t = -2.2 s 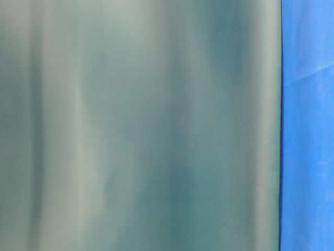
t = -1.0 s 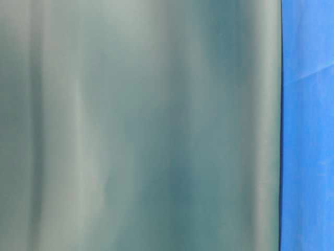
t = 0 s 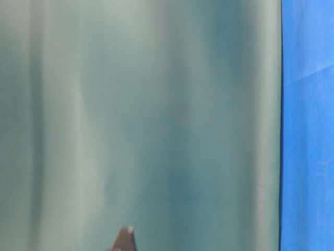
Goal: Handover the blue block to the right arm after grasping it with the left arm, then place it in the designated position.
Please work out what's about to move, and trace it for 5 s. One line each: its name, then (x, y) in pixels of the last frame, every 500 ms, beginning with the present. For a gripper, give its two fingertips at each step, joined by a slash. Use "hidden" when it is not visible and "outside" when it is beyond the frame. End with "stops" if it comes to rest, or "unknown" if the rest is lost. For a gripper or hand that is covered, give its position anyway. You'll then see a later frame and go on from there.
robot's left gripper: (116, 230)/outside (115, 136)/(93, 147) (121, 68)/(99, 58) (181, 60)/(174, 45) (242, 73)/(260, 59) (246, 76)/(266, 64) (246, 76)/(266, 64) (248, 78)/(270, 66) (324, 81)/outside outside outside

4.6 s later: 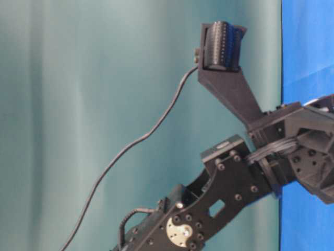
blue block: hidden hidden hidden hidden (293, 116) (200, 126) (189, 126) (184, 125) (171, 129) (132, 151) (100, 177)
robot's left gripper: outside outside outside outside (278, 109)/(294, 107) (199, 116)/(201, 116) (190, 118)/(190, 118) (190, 118)/(190, 118) (173, 116)/(170, 116) (137, 140)/(127, 145) (101, 165)/(85, 176)

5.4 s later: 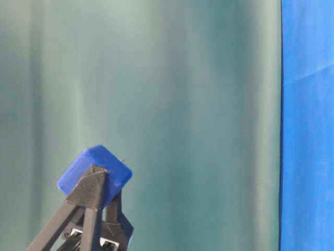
robot's right gripper: outside outside outside outside outside outside outside outside (101, 65)/(25, 81) (98, 151)/(23, 160) (98, 169)/(22, 177)

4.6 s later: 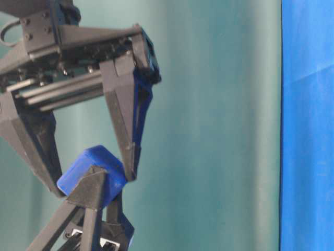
blue block: (94, 176) (95, 176) (96, 176) (98, 177) (99, 176) (93, 132) (90, 81) (91, 66) (94, 64) (91, 58) (91, 54)
robot's left gripper: (99, 165)/(83, 176) (100, 165)/(84, 176) (102, 165)/(86, 175) (102, 165)/(86, 175) (106, 162)/(77, 180) (106, 165)/(77, 183) (106, 169)/(77, 189) stops
robot's right gripper: (98, 161)/(22, 169) (98, 169)/(23, 177) (94, 170)/(52, 176) (96, 169)/(55, 176) (97, 169)/(56, 176) (94, 126)/(54, 134) (96, 58)/(56, 70) (95, 55)/(62, 68) (77, 50)/(78, 65) (60, 43)/(78, 57) (66, 43)/(84, 56)

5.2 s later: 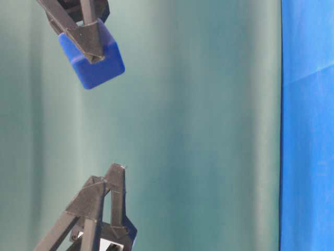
blue block: (92, 54) (93, 53) (121, 40) (153, 19) (162, 11) (164, 12) (197, 27) (297, 55) hidden hidden hidden
robot's right gripper: (67, 43)/(84, 56) (67, 43)/(85, 56) (98, 38)/(112, 48) (153, 9)/(161, 19) (153, 8)/(160, 19) (153, 8)/(161, 19) (194, 34)/(197, 44) (304, 75)/(296, 84) outside outside outside

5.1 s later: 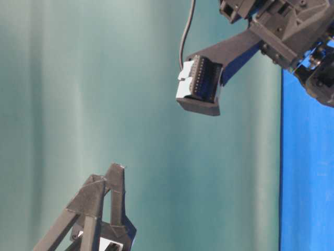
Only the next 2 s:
robot's right gripper: outside outside outside (217, 95)/(226, 94) (116, 23)/(143, 36)

